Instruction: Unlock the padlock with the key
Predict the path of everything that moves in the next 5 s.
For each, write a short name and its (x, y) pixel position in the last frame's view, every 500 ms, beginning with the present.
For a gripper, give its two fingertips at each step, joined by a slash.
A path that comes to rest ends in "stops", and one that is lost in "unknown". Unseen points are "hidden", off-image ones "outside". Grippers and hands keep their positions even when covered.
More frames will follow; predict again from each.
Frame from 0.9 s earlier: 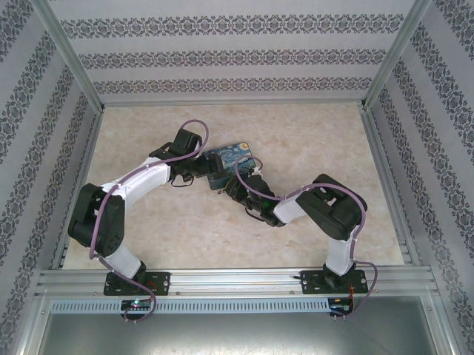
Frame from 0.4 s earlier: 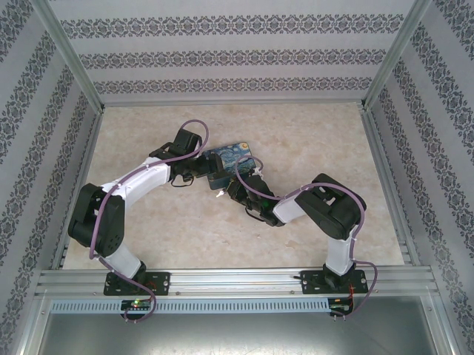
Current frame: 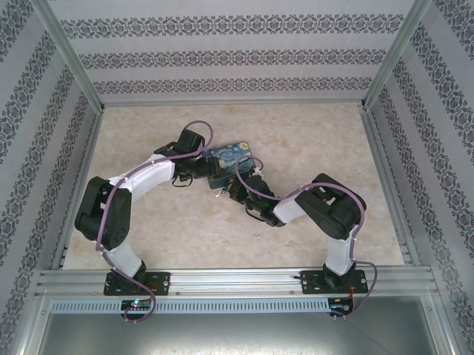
small blue padlock: (230, 187) (234, 186) (236, 184) (243, 180) (269, 189) (287, 198) (291, 201) stops
small silver keys: (221, 192) (225, 191) (226, 190) (233, 185) (260, 192) (278, 199) (283, 201) stops
robot's left gripper: (194, 174)/(215, 170) (193, 173)/(215, 171) (194, 172)/(215, 171) (195, 171)/(216, 170) (195, 171)/(217, 170) (198, 171)/(221, 169) (191, 156)/(215, 153) (143, 147)/(173, 146) (127, 165)/(154, 163) (135, 169)/(161, 167) (137, 169)/(162, 168)
robot's right gripper: (232, 187)/(232, 188) (236, 187)/(237, 188) (237, 185)/(237, 185) (243, 181)/(243, 181) (271, 192)/(272, 192) (291, 197)/(293, 200) (301, 186)/(312, 203) (319, 154)/(341, 169) (329, 156)/(356, 166) (313, 169)/(339, 172) (307, 159)/(332, 160)

